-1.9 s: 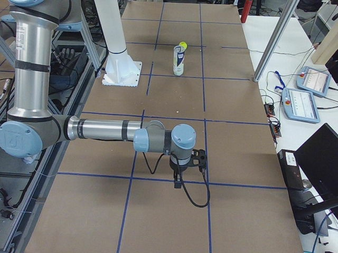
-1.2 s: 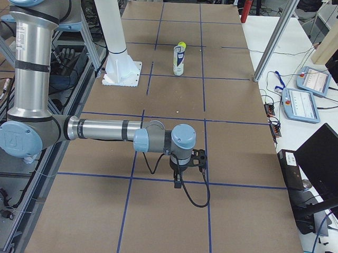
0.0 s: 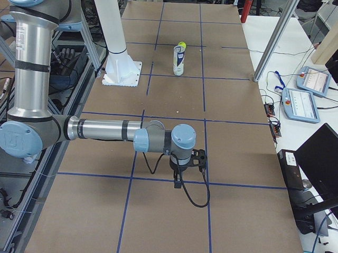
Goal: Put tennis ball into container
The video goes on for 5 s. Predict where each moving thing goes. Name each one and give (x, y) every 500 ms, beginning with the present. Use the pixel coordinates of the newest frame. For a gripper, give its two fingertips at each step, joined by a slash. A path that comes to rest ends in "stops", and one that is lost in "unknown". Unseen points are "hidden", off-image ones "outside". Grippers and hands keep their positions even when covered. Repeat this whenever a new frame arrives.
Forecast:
yellow tennis ball: (182, 46) (182, 46) (182, 46) (182, 46) (182, 46) (182, 44) (182, 41) (182, 37) (181, 26) (181, 34) (181, 41)
robot's left gripper: (194, 0)/(193, 4) (189, 17)/(190, 21) (186, 32)/(187, 35) (183, 41)/(185, 46) (182, 45)/(184, 50) (181, 47)/(183, 53) (182, 48)/(183, 52) (182, 39)/(183, 43) (181, 30)/(182, 34) (182, 35)/(185, 40) (180, 44)/(183, 48)

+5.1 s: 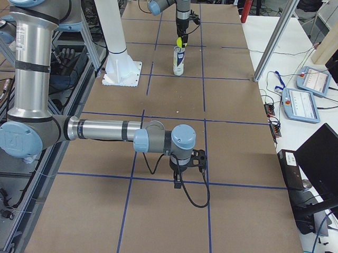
yellow tennis ball: (181, 42) (181, 45) (180, 48) (180, 51) stops
robot's left gripper: (180, 45)/(183, 49) (180, 45)/(183, 50) (179, 43)/(183, 49) (181, 35)/(183, 41) (198, 19)/(197, 25) (199, 3)/(197, 8) outside/(187, 3) outside/(185, 0) stops

